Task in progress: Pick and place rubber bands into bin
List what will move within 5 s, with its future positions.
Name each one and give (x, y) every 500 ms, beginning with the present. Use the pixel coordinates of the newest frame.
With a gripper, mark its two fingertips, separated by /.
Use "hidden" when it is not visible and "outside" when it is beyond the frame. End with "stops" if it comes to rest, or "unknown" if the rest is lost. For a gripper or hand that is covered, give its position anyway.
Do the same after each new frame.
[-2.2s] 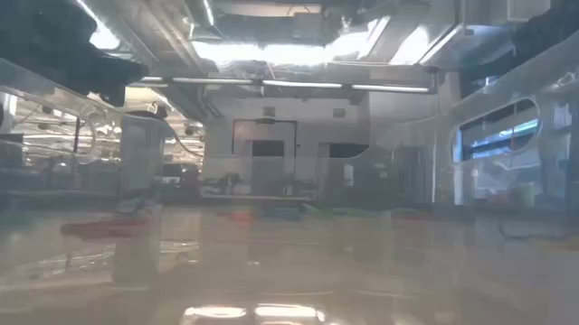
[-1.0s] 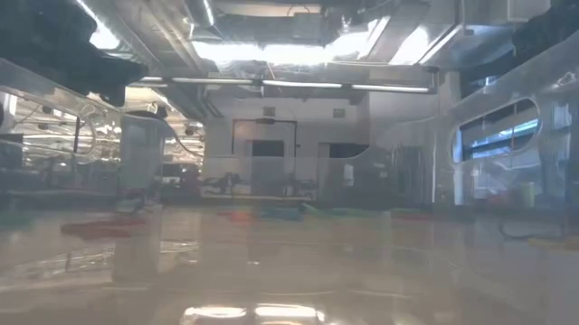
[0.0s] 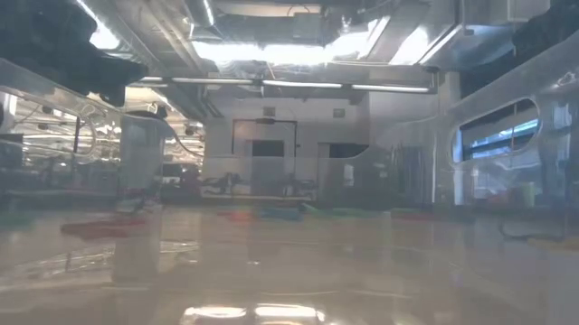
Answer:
black rubber band: (528, 232) (528, 232) (528, 232) (528, 232) (528, 232) (528, 232) (529, 232) (531, 234) (540, 226) (559, 187) (540, 172)
yellow rubber band: (555, 244) (555, 244) (555, 244) (555, 244) (555, 244) (555, 244) (555, 244) (555, 244) (557, 239) (558, 218) (537, 207)
robot's right gripper: (475, 68)/(471, 71) (474, 60)/(470, 62) (436, 55)/(436, 56) (450, 113)/(450, 113) (494, 168)/(503, 169) (524, 225)/(535, 220) (517, 237)/(521, 235) (531, 245)/(529, 244) (525, 191)/(525, 191) (520, 110)/(520, 112) (504, 122)/(505, 124)

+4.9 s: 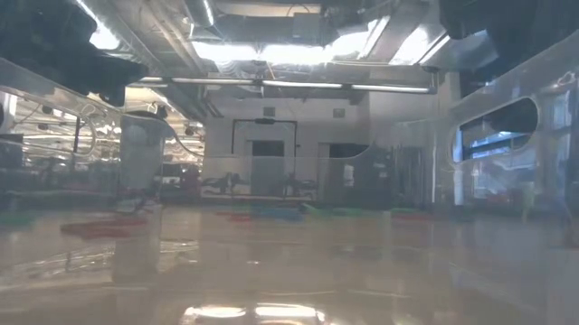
black rubber band: (545, 172) (522, 172) (500, 172) (448, 137) (397, 103) (345, 69) (297, 42) (283, 199) (282, 235) (267, 221) (256, 231)
yellow rubber band: (541, 208) (522, 207) (502, 206) (495, 215) (487, 225) (479, 235) stops
robot's right gripper: (510, 121)/(510, 122) (475, 160)/(476, 161) (458, 169)/(458, 169) (439, 168)/(440, 169) (425, 171)/(427, 172) (332, 55)/(333, 55) outside (254, 172)/(254, 172) (250, 228)/(266, 228) (224, 168)/(263, 179) (251, 118)/(273, 128)

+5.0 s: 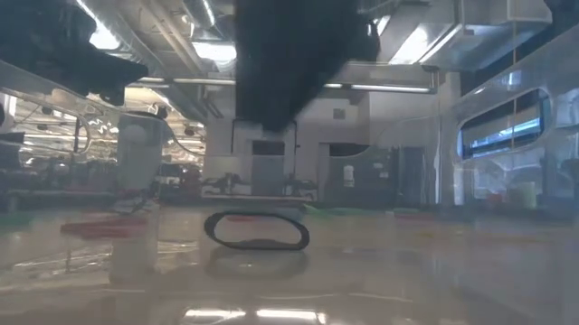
red rubber band: (156, 210) (156, 210) (156, 210) (156, 210) (156, 210) (156, 210) (156, 210) (156, 210) (157, 202) (163, 160) (171, 114)
robot's left gripper: (148, 72)/(147, 72) (148, 73)/(147, 72) (148, 72)/(147, 72) (149, 73)/(149, 73) (154, 72)/(154, 72) (177, 90)/(177, 90) (203, 128)/(206, 127) (178, 184)/(189, 187) (155, 207)/(160, 213) (144, 170)/(144, 170) (179, 78)/(179, 78)
robot's right gripper: (251, 118)/(273, 128) (393, 18)/(393, 18) outside (463, 45)/(462, 47) (454, 85)/(454, 86) (458, 90)/(458, 90) (484, 98)/(484, 98) (497, 102)/(497, 102) (473, 112)/(473, 112) (464, 110)/(464, 110) (469, 120)/(469, 120)

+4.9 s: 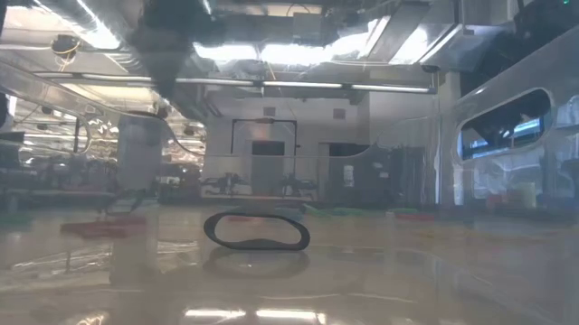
red rubber band: (168, 126) (181, 63) (158, 67) (199, 171) (244, 273) (240, 272) (237, 270) stops
yellow rubber band: (479, 235) (479, 235) (479, 235) (479, 235) (479, 235) (479, 235) (479, 235) (479, 235) (479, 235) (482, 235) (493, 235)
robot's left gripper: (167, 97)/(167, 97) (237, 18)/(237, 18) outside (267, 135)/(267, 135) (254, 178)/(299, 174) (274, 36)/(292, 28) (309, 28)/(309, 28) (271, 100)/(271, 100) (183, 92)/(183, 91) (161, 92)/(161, 92) (158, 96)/(158, 96)
robot's right gripper: (466, 115)/(466, 115) (476, 131)/(476, 131) (489, 140)/(489, 140) (490, 140)/(490, 140) (490, 139)/(490, 139) (481, 125)/(480, 126) (454, 78)/(454, 78) (453, 85)/(453, 85) (478, 152)/(477, 152) (509, 214)/(500, 210) (536, 261)/(525, 253)

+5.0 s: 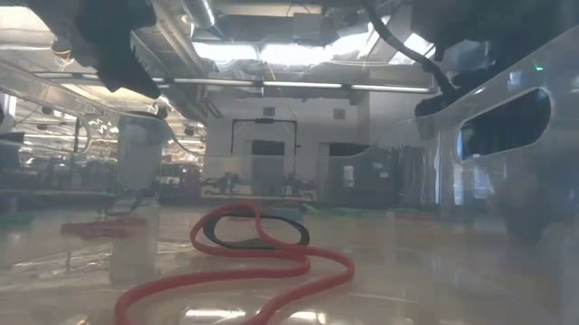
yellow rubber band: (493, 235) (534, 199) hidden hidden (241, 217) (258, 240) stops
robot's left gripper: (158, 96)/(158, 96) (154, 101)/(154, 101) (136, 94)/(136, 94) (132, 91)/(132, 91) (131, 90)/(130, 90) (133, 87)/(132, 86) (160, 98)/(160, 97) (235, 106)/(235, 106) (294, 139)/(301, 137) (295, 183)/(302, 184) (294, 200)/(298, 202)
robot's right gripper: (536, 261)/(525, 253) (551, 168)/(551, 168) outside (270, 21)/(270, 21) (264, 168)/(275, 170) (303, 42)/(317, 59) (378, 67)/(378, 67) (472, 101)/(472, 102) (503, 123)/(503, 123) (505, 120)/(504, 121) (488, 116)/(488, 116)

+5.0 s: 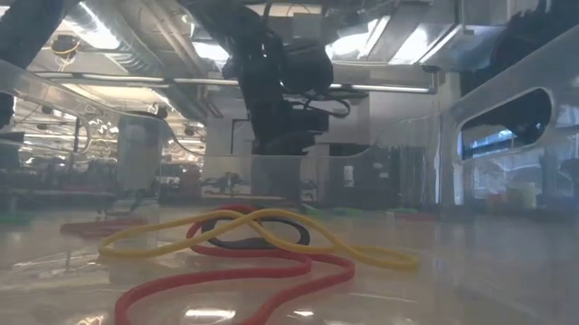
wide black rubber band: (285, 205) (282, 205) (282, 205) (282, 205) (282, 205) (279, 203) (288, 133) (296, 43) (257, 73) (232, 199) (223, 250)
robot's left gripper: (294, 200)/(298, 202) (280, 213)/(281, 214) (290, 160)/(290, 160) (291, 157)/(294, 157) (277, 205)/(286, 208) (279, 208)/(279, 208) (290, 137)/(290, 137) (310, 3)/(310, 3) (253, 146)/(253, 145) (267, 122)/(282, 102) (307, 46)/(307, 46)
robot's right gripper: (488, 116)/(488, 116) (482, 111)/(482, 112) (496, 121)/(495, 122) (499, 124)/(498, 124) (498, 121)/(497, 122) (491, 118)/(490, 119) (493, 125)/(493, 126) (499, 137)/(498, 137) (498, 135)/(498, 136) (504, 135)/(503, 135) (497, 117)/(496, 117)

